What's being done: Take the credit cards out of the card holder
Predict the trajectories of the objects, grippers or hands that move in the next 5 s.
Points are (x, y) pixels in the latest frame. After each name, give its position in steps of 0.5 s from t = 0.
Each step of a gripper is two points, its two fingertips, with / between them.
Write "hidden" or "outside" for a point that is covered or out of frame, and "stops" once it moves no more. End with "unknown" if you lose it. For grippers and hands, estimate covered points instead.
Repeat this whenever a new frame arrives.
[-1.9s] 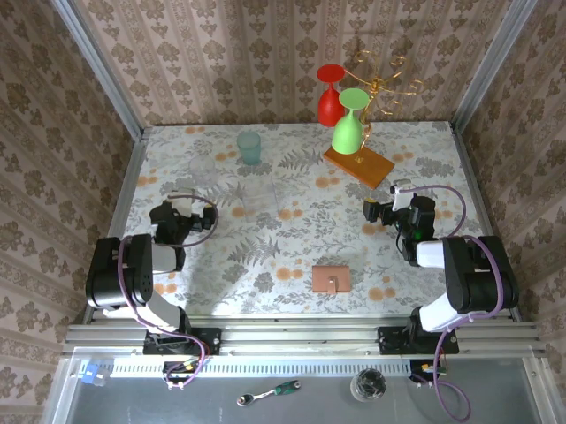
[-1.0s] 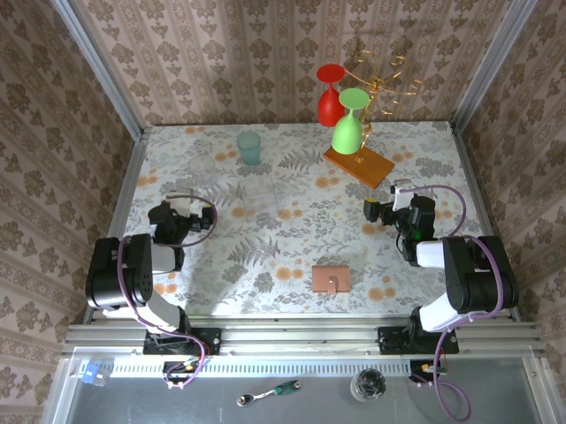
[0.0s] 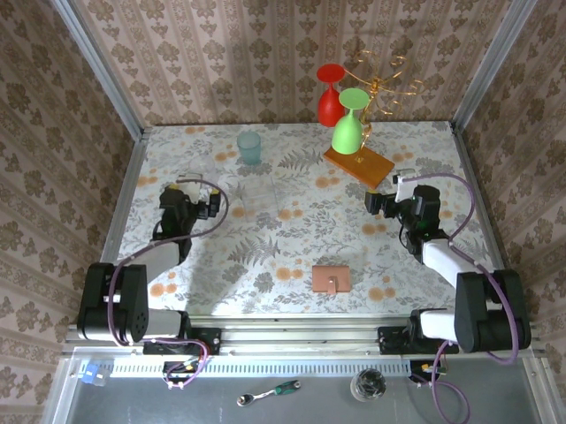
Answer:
clear plastic tray: (260, 199) (260, 199) (260, 199) (262, 198) (268, 197) (274, 196) (283, 194) (289, 193) stops
robot's left gripper: (181, 186)/(213, 191) (192, 177)/(220, 175) (228, 198)/(243, 193) (238, 197)/(245, 195) (242, 198)/(244, 197) (251, 193)/(251, 193) (271, 186)/(272, 186) (272, 185)/(274, 185) (270, 184)/(276, 183) (265, 188)/(276, 188) (278, 214)/(289, 214)
robot's right gripper: (370, 190)/(399, 186) (352, 203)/(381, 195) (348, 207)/(377, 199) (349, 209)/(379, 202) (350, 208)/(379, 202) (350, 208)/(379, 201) (350, 208)/(380, 201) (350, 208)/(380, 201) (350, 207)/(378, 204) (336, 228)/(360, 235) (320, 269)/(344, 281)

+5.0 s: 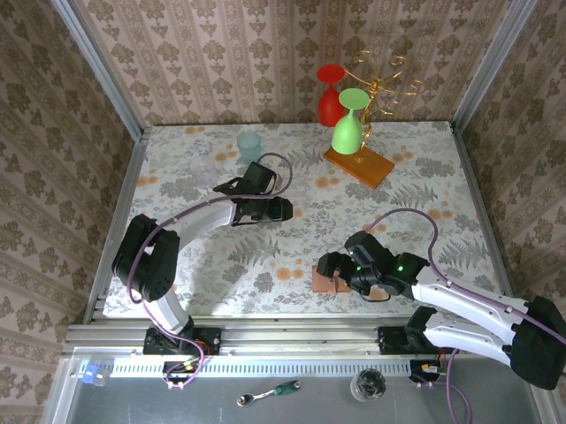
pink leather card holder: (331, 279) (331, 279) (326, 276) (322, 273) (320, 271) (320, 271) (320, 271) (320, 270) (304, 259) (294, 252) (294, 250)
robot's left gripper: (278, 214)/(289, 213) (280, 216)/(292, 214) (284, 207)/(296, 206) (281, 207)/(294, 206) (272, 212)/(286, 211) (264, 218)/(279, 217) (263, 216)/(278, 215) (261, 219)/(276, 218) (245, 226)/(260, 222) (245, 226)/(260, 221) (247, 231)/(261, 226)
robot's right gripper: (320, 269)/(344, 281) (312, 279)/(337, 293) (319, 275)/(345, 291) (312, 254)/(338, 269) (306, 260)/(337, 268) (310, 265)/(340, 276) (308, 264)/(336, 275) (309, 265)/(333, 272) (292, 254)/(316, 257) (281, 250)/(305, 249) (281, 249)/(309, 249)

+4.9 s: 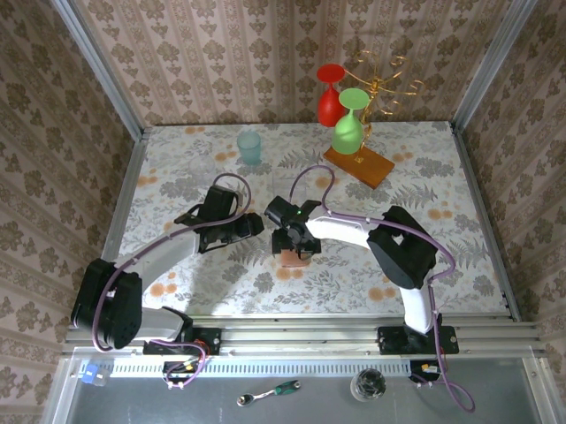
robot's left gripper: (246, 231)/(260, 226) (253, 234)/(263, 230) (258, 230)/(259, 230) (264, 228)/(264, 228) (271, 235)/(272, 234) (276, 241)/(276, 240) (279, 239)/(280, 239) stops
robot's right gripper: (282, 248)/(308, 248) (281, 243)/(306, 242) (284, 245)/(304, 243) (288, 246)/(302, 245) (292, 247)/(303, 246) (295, 247)/(302, 247) (298, 246)/(299, 246) (299, 243)/(307, 242) (309, 246)/(316, 246) stops

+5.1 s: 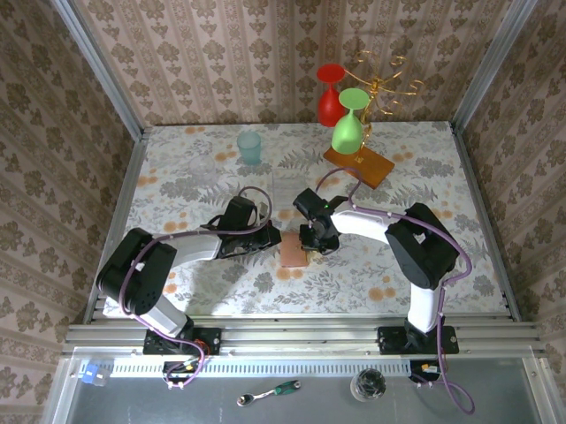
pink leather card holder: (294, 250) (297, 248) (302, 245) (292, 242) (284, 243) (287, 245) (294, 245) stops
robot's left gripper: (281, 239)/(282, 239) (282, 238)/(282, 238) (277, 235)/(277, 235) (254, 225)/(255, 225) (249, 225)/(249, 225) (266, 239)/(266, 238) (271, 247)/(272, 247) (270, 248)/(271, 248) stops
robot's right gripper: (308, 248)/(312, 249) (312, 246)/(315, 247) (316, 240)/(318, 240) (302, 230)/(304, 231) (289, 230)/(291, 230) (307, 233)/(309, 233) (324, 240)/(326, 240) (321, 245)/(324, 245) (320, 246)/(323, 246) (323, 245)/(326, 245) (325, 247)/(329, 247)

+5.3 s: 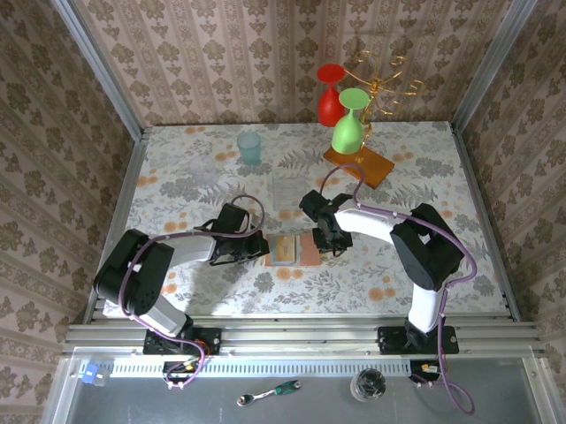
robot's right gripper: (328, 248)/(337, 247) (333, 248)/(345, 246) (333, 247)/(346, 246) (331, 239)/(345, 238) (312, 236)/(325, 236) (300, 237)/(313, 237) (294, 240)/(309, 240) (309, 242)/(330, 240) (315, 250)/(336, 248) stops

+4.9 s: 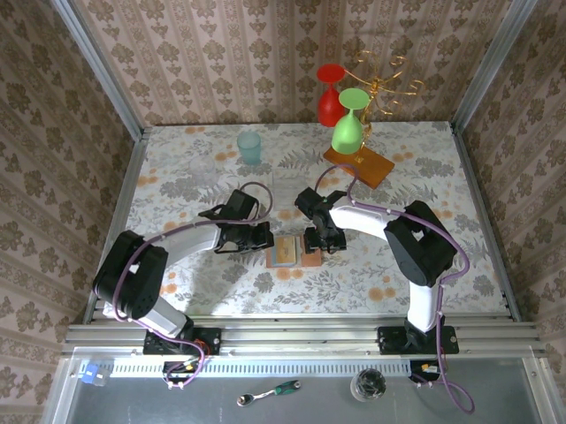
robot's right gripper: (314, 251)/(334, 249) (312, 246)/(331, 246) (295, 242)/(310, 243) (289, 242)/(298, 244) (288, 245)/(295, 247) (290, 246)/(296, 248) (294, 246)/(301, 248) (298, 246)/(306, 247) (296, 244)/(303, 246) (295, 247)/(299, 248) (295, 247)/(297, 248)

